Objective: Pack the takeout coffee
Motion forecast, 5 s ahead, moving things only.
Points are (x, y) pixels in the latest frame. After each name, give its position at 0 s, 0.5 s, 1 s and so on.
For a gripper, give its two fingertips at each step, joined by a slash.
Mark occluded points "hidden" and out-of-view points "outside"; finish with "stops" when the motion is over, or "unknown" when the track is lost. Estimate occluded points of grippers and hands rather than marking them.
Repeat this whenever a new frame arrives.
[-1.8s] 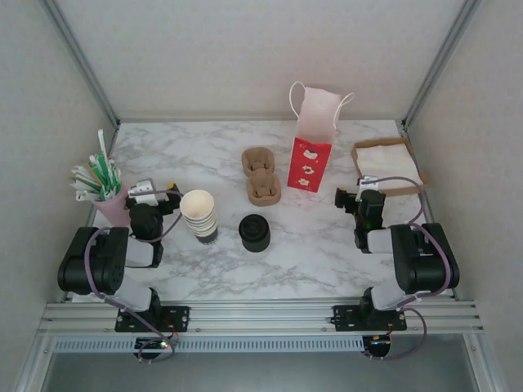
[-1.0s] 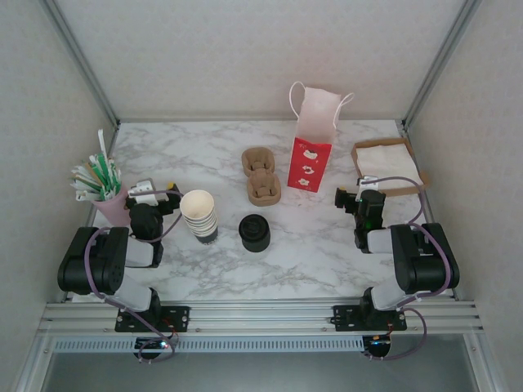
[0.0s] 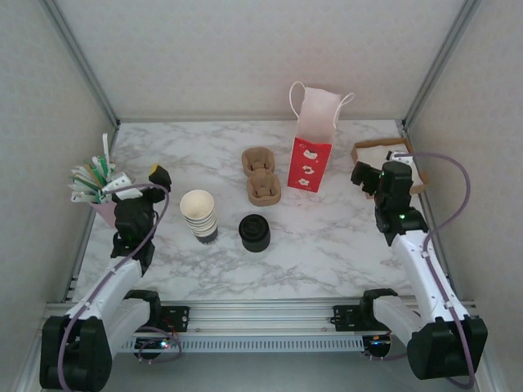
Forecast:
robot's left gripper: (129, 178)/(155, 165) (115, 160)/(138, 145) (126, 168)/(145, 151) (152, 189)/(166, 177) (169, 215)/(175, 210) (174, 221)/(179, 217) (178, 225)/(182, 220) (181, 225)/(185, 220) stops
robot's right gripper: (364, 166)/(393, 178) (362, 174)/(389, 189) (337, 171)/(354, 180) (278, 180)/(293, 180) (232, 187)/(244, 183) (217, 191)/(226, 187) (211, 194)/(219, 191) (209, 196)/(215, 194) (210, 197)/(212, 196) (211, 196)/(211, 196) (211, 192)/(211, 192)

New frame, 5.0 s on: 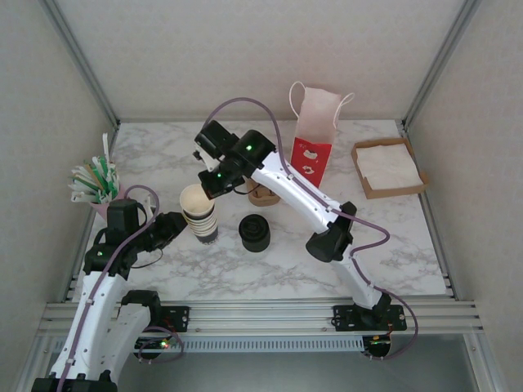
paper coffee cup: (198, 204) (215, 187) (243, 175) (302, 195) (318, 211) (315, 218) (312, 222) stops
robot's left gripper: (182, 224)/(186, 220) (180, 225)/(186, 219) (160, 213)/(176, 200) (161, 193)/(181, 177) (202, 180)/(225, 169) (210, 178)/(233, 168) (210, 177)/(234, 167) (208, 169)/(232, 159) (185, 166)/(209, 155) (177, 207)/(184, 203) (195, 243)/(197, 241)
robot's right gripper: (211, 192)/(211, 192) (214, 175)/(214, 175) (259, 166)/(259, 166) (330, 190)/(330, 190) (338, 208)/(338, 208) (329, 216)/(329, 216) (324, 219)/(329, 220) (316, 210)/(345, 215) (310, 199)/(339, 205) (264, 211)/(295, 203) (247, 225)/(274, 209)

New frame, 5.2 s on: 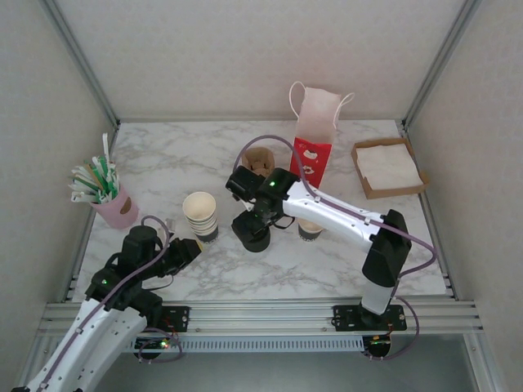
black plastic lid: (253, 227) (253, 227) (253, 227) (254, 227) (254, 227) (255, 226) (257, 226) (259, 226) (261, 225) (262, 224) (289, 220)
robot's left gripper: (199, 249)/(202, 246) (217, 259)/(221, 256) (224, 259)/(229, 255) (227, 257)/(232, 252) (227, 256)/(232, 252) (225, 256)/(230, 251) (224, 257)/(229, 252) (224, 257)/(228, 252) (230, 256)/(235, 253) (231, 248)/(238, 244) (225, 228)/(240, 221)
robot's right gripper: (246, 233)/(271, 215) (240, 233)/(262, 214) (243, 233)/(264, 215) (244, 235)/(264, 218) (245, 234)/(264, 219) (246, 233)/(264, 219) (248, 232)/(266, 219) (250, 233)/(269, 219) (253, 232)/(273, 220) (253, 230)/(273, 219) (265, 214)/(287, 205)

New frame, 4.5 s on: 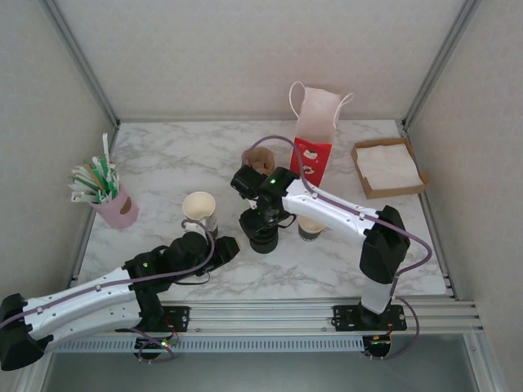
black plastic lid: (262, 224) (289, 220) (315, 216) (320, 220) (315, 218) stops
robot's left gripper: (231, 248)/(238, 244) (225, 227)/(241, 220) (242, 196)/(267, 192) (253, 186)/(276, 182) (247, 188)/(271, 183) (246, 190)/(269, 185) stops
robot's right gripper: (253, 230)/(273, 218) (265, 214)/(287, 205) (305, 214)/(329, 209) (310, 218)/(333, 214) (305, 217)/(328, 212) (303, 218)/(325, 212) (302, 218)/(325, 213) (302, 218)/(325, 213) (302, 219)/(324, 215) (302, 220)/(324, 216) (299, 216)/(325, 211)

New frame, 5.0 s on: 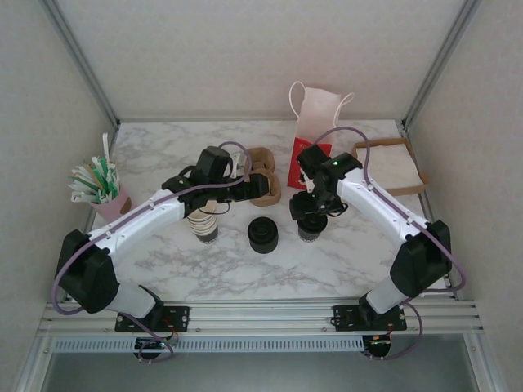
black plastic lid: (313, 218) (313, 218) (313, 218) (313, 218) (312, 217) (310, 215) (309, 214) (308, 214) (306, 213) stops
robot's left gripper: (245, 191)/(267, 186) (267, 192)/(275, 191) (293, 206)/(299, 206) (297, 208)/(304, 208) (296, 214)/(304, 214) (299, 217)/(307, 218) (300, 211)/(308, 211) (293, 201)/(293, 201) (294, 208)/(294, 208) (293, 207)/(293, 207) (290, 211)/(290, 211)
robot's right gripper: (299, 216)/(325, 211) (320, 214)/(331, 214) (335, 227)/(335, 227) (328, 225)/(328, 225) (325, 220)/(325, 220) (324, 211)/(324, 211) (325, 206)/(325, 206) (324, 217)/(324, 217) (320, 216)/(320, 216) (319, 214)/(319, 214) (317, 213)/(317, 213)

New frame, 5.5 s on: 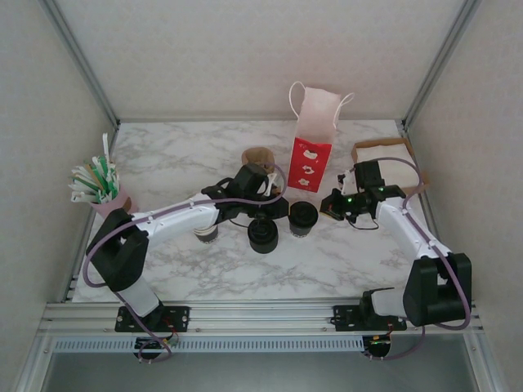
paper coffee cup: (302, 220) (302, 220) (302, 220) (301, 219) (301, 220) (298, 221) (294, 223) (284, 229) stops
black plastic lid: (303, 214) (303, 214) (302, 213) (302, 212) (302, 213) (299, 215) (294, 217) (284, 224) stops
robot's left gripper: (287, 211)/(289, 211) (289, 206)/(291, 206) (289, 208)/(291, 208) (288, 209)/(289, 209) (283, 197)/(290, 195) (265, 180)/(278, 177) (262, 186)/(274, 184) (259, 184)/(272, 181) (250, 173)/(273, 167) (260, 157)/(276, 151) (274, 133)/(281, 130)
robot's right gripper: (320, 211)/(320, 211) (317, 219)/(317, 219) (315, 220)/(315, 220) (315, 218)/(315, 218) (315, 208)/(324, 213) (303, 196)/(320, 206) (289, 205)/(305, 213) (282, 216)/(302, 224) (308, 216)/(335, 221) (333, 223)/(363, 230) (334, 204)/(366, 211)

